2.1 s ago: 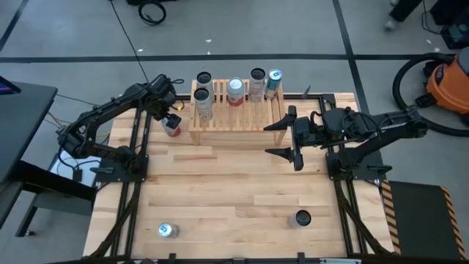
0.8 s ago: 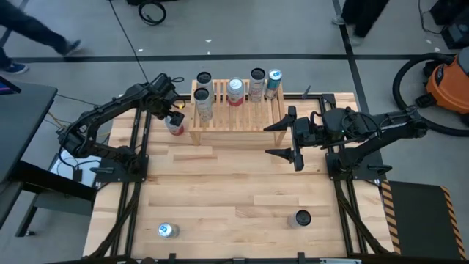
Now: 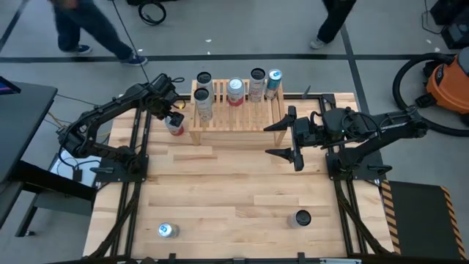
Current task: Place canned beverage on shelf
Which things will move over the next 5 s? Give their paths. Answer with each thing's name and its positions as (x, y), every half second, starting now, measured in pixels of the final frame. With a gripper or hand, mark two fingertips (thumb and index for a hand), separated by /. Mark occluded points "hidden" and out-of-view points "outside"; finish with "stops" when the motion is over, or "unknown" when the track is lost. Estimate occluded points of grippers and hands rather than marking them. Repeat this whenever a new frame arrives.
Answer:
white and red can: (175, 125) (174, 127) (174, 128) (172, 134) (172, 140) (172, 146) (172, 153) (177, 155) (188, 150) (199, 144) (211, 136)
human hand: (75, 5)/(71, 9) (309, 4)/(313, 8) (269, 12)/(273, 18) (212, 20)/(216, 26) (141, 17)/(140, 23) (104, 24)/(100, 30) (102, 31)/(99, 39) (124, 33)/(122, 42) (183, 27)/(181, 34) (231, 22)/(227, 27) outside
robot's left gripper: (168, 117)/(178, 122) (167, 118)/(177, 124) (167, 121)/(176, 126) (167, 125)/(176, 130) (169, 132)/(177, 138) (163, 136)/(172, 142) (162, 146)/(172, 152) (171, 150)/(180, 156) (182, 146)/(190, 152) (194, 132)/(202, 140) (202, 124)/(211, 132)

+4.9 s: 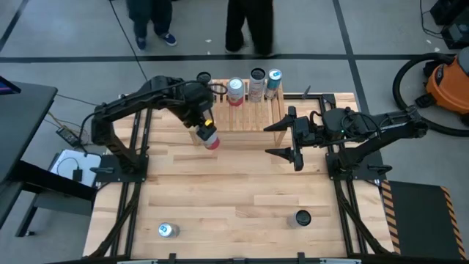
white and red can: (209, 137) (219, 131) (224, 123) (227, 118) stops
human hand: outside outside outside outside (377, 39)/(375, 47) outside outside outside (90, 54)/(86, 64) outside outside
robot's left gripper: (201, 126)/(210, 134) (212, 118)/(221, 126) (218, 110)/(226, 119) (222, 106)/(230, 115) (223, 105)/(231, 113) (223, 105)/(231, 113) (222, 106)/(231, 114) (221, 105)/(231, 114) (223, 103)/(232, 113) (222, 100)/(231, 111) (211, 99)/(218, 113)
robot's right gripper: (265, 151)/(264, 130) (265, 151)/(264, 130) (265, 150)/(264, 130) (265, 150)/(264, 130) (265, 150)/(264, 130) (265, 150)/(264, 130) (265, 151)/(264, 131) (265, 151)/(264, 131) (265, 151)/(264, 131) (266, 152)/(264, 132) (256, 150)/(256, 138)

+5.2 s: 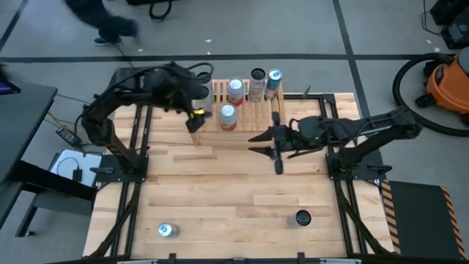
white and red can: (228, 117) (228, 117) (228, 116) (229, 114) (230, 112) (230, 109) stops
robot's left gripper: (204, 99)/(211, 114) (190, 100)/(198, 115) stops
robot's right gripper: (249, 148)/(249, 140) (227, 141)/(228, 140) (222, 133)/(222, 132) (227, 123)/(227, 123) (230, 120)/(231, 120) (230, 123)/(230, 123) (223, 126)/(223, 125) (215, 127)/(215, 127) (219, 120)/(219, 120) (225, 117)/(225, 116) (229, 114)/(229, 114)

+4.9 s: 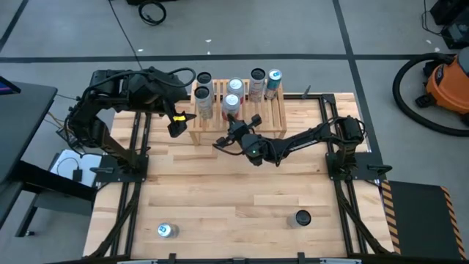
robot's right gripper: (229, 114)/(229, 114) (221, 116)/(221, 116) (222, 114)/(222, 114) (224, 114)/(224, 114) (222, 122)/(222, 122) (249, 102)/(249, 102) (266, 89)/(267, 88) (281, 95)/(282, 93) (274, 99)/(277, 97) (263, 99)/(264, 99) (251, 104)/(251, 104)

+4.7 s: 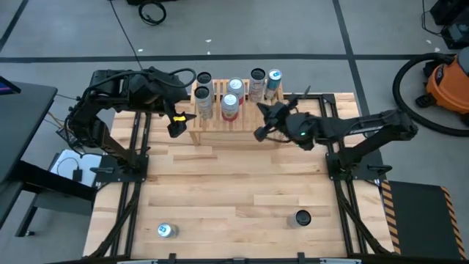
robot's right gripper: (258, 103)/(258, 103) (249, 103)/(249, 103) (257, 106)/(257, 106) (246, 103)/(246, 103) (244, 100)/(244, 100) (246, 95)/(246, 95) (246, 95)/(246, 95) (254, 93)/(254, 93) (259, 117)/(263, 111) (277, 114)/(288, 103) (277, 119)/(289, 106)

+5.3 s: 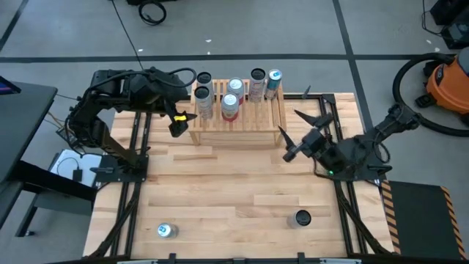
robot's right gripper: (279, 125)/(295, 110) (300, 161)/(312, 141) (323, 194)/(327, 169) (324, 221)/(323, 195) (305, 243)/(303, 221) (298, 241)/(297, 219) (302, 233)/(303, 214) (302, 234)/(303, 215) (303, 230)/(304, 212) (304, 226)/(306, 208) (306, 231)/(307, 213)

